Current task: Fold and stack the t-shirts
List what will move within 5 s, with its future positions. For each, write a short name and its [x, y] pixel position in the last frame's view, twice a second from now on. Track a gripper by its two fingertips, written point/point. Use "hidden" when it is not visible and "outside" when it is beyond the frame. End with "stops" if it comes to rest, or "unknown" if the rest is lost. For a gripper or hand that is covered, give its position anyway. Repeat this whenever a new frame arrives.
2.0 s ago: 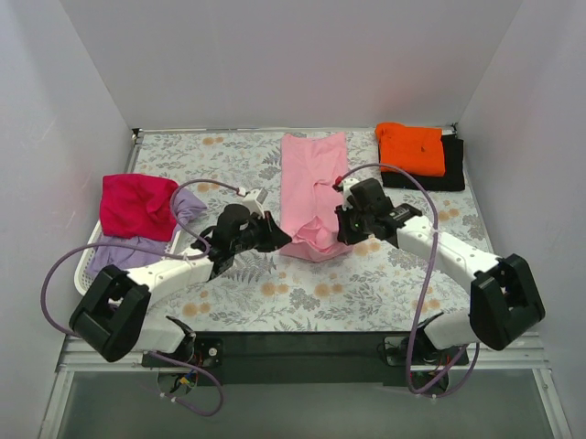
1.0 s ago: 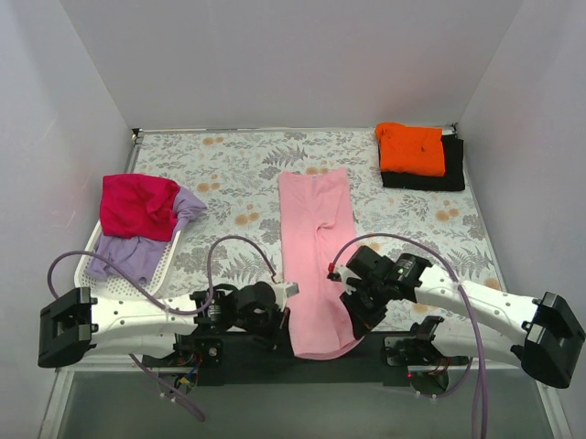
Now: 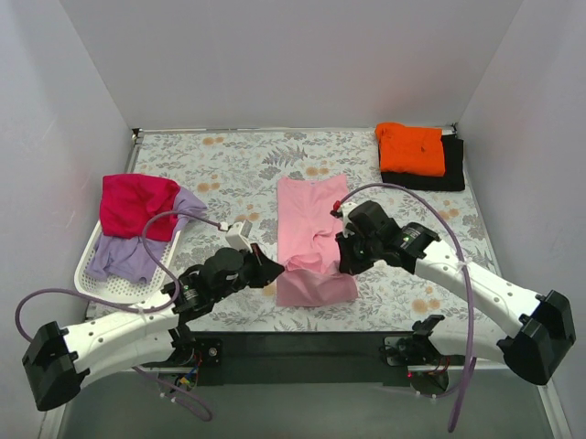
pink t-shirt: [315, 242] [316, 237] [317, 230] stops
robot's left gripper: [282, 267]/[285, 267] [281, 247]/[284, 247] [282, 236]/[285, 236] [271, 207]/[289, 203] [302, 233]/[320, 234] [307, 252]/[324, 254] [306, 255]/[322, 257] [309, 243]/[327, 248] [270, 246]/[291, 244] [267, 271]/[285, 266] [272, 282]/[289, 276]
robot's right gripper: [339, 269]/[341, 268] [339, 248]/[342, 247] [347, 242]/[349, 241] [345, 200]/[367, 197] [331, 224]/[348, 220] [325, 231]/[341, 229] [332, 208]/[351, 205] [345, 229]/[367, 223] [343, 251]/[363, 246] [341, 268]/[361, 263] [342, 273]/[361, 270]

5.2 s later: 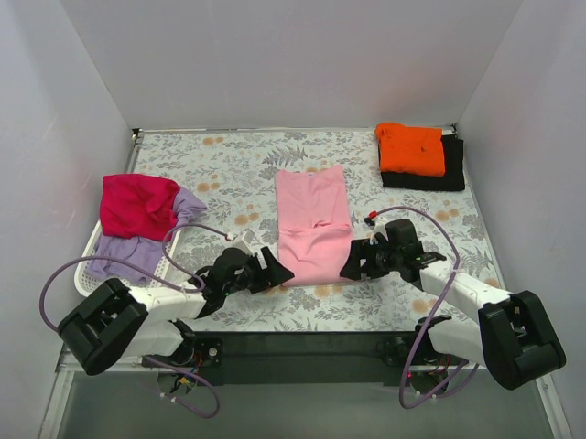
pink t-shirt: [316, 227] [316, 227] [318, 231] [316, 250] [318, 274] [316, 290] [311, 288] [308, 280] [308, 276] [310, 271] [312, 258]
robot's left gripper: [276, 280]/[293, 274] [283, 279]/[296, 274] [292, 280]/[295, 279] [288, 301]/[291, 301] [290, 319]/[292, 319] [284, 340]/[286, 340] [290, 332]/[291, 332] [286, 308]/[286, 307] [283, 293]/[284, 292] [288, 277]/[288, 276] [288, 255]/[289, 253]
robot's right gripper: [340, 273]/[358, 269] [340, 273]/[356, 270] [349, 278]/[351, 278] [351, 293]/[353, 293] [356, 321]/[358, 320] [353, 337]/[354, 336] [343, 322]/[345, 320] [339, 305]/[340, 305] [336, 292]/[338, 291] [332, 275]/[334, 275] [338, 263]/[339, 263]

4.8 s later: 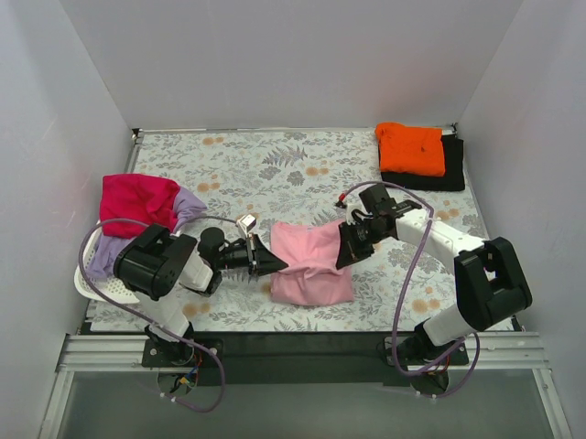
pink t-shirt: [311, 263] [313, 249] [314, 245] [315, 240] [316, 259] [315, 279] [314, 279] [314, 272] [314, 267] [313, 261] [312, 259]
robot's left gripper: [288, 267]/[289, 265] [287, 252]/[288, 250] [288, 241]/[289, 240] [284, 253]/[286, 252] [280, 287]/[282, 287] [278, 316]/[280, 316] [285, 303]/[287, 303] [287, 283]/[289, 283] [287, 269]/[288, 269] [285, 255]/[286, 254] [271, 219]/[291, 212]
robot's right gripper: [336, 266]/[338, 266] [338, 252]/[340, 252] [337, 244]/[339, 244] [344, 259]/[345, 259] [352, 293]/[354, 292] [352, 319]/[354, 319] [347, 308]/[349, 307] [346, 290]/[348, 289] [346, 270]/[348, 270] [340, 254]/[345, 253] [340, 223]/[368, 221]

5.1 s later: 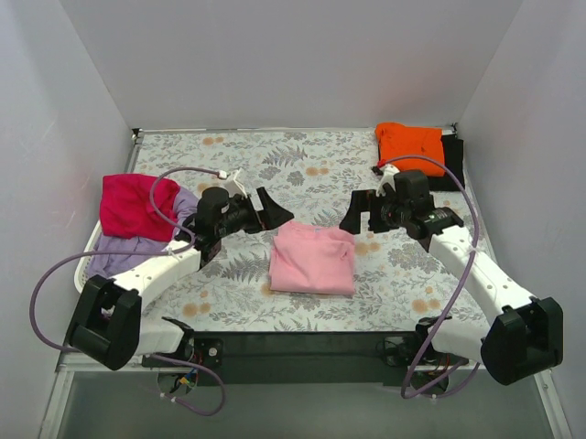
pink t-shirt: [312, 259] [312, 259] [312, 259] [312, 259] [312, 259] [313, 255] [313, 249] [316, 247] [317, 247] [318, 247] [323, 247]
robot's left gripper: [273, 219]/[294, 215] [286, 240]/[309, 240] [270, 249]/[294, 246] [274, 254]/[286, 253] [284, 251]/[286, 251] [284, 243]/[287, 242] [286, 228]/[289, 228] [291, 229]/[293, 229] [285, 213]/[299, 214] [281, 234]/[295, 234] [288, 247]/[300, 246]
robot's right gripper: [340, 225]/[367, 221] [337, 250]/[363, 247] [332, 252]/[353, 250] [333, 254]/[341, 254] [336, 255]/[338, 255] [336, 245]/[338, 245] [343, 241]/[345, 241] [348, 247]/[350, 247] [345, 247]/[367, 247] [344, 263]/[364, 267] [338, 257]/[354, 261]

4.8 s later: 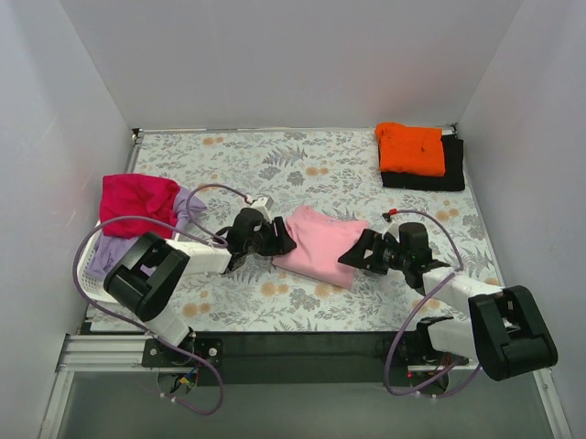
pink t-shirt: [320, 247] [328, 246] [329, 241] [332, 216] [351, 173] [370, 129] [391, 130] [409, 141] [414, 144] stops
robot's left gripper: [283, 246]/[296, 245] [295, 250]/[307, 249] [302, 251]/[314, 251] [289, 241]/[305, 241] [267, 248]/[284, 247] [263, 247]/[280, 245] [260, 252]/[278, 249] [261, 255]/[278, 253] [261, 255]/[278, 253] [260, 246]/[278, 244] [253, 221]/[272, 220]
robot's right gripper: [339, 259]/[357, 263] [333, 253]/[349, 257] [336, 256]/[340, 257] [343, 220]/[346, 220] [366, 171]/[369, 170] [369, 124]/[372, 123] [419, 120]/[421, 120] [423, 143]/[426, 142] [417, 151]/[448, 147] [418, 137]/[453, 133] [377, 172]/[412, 168]

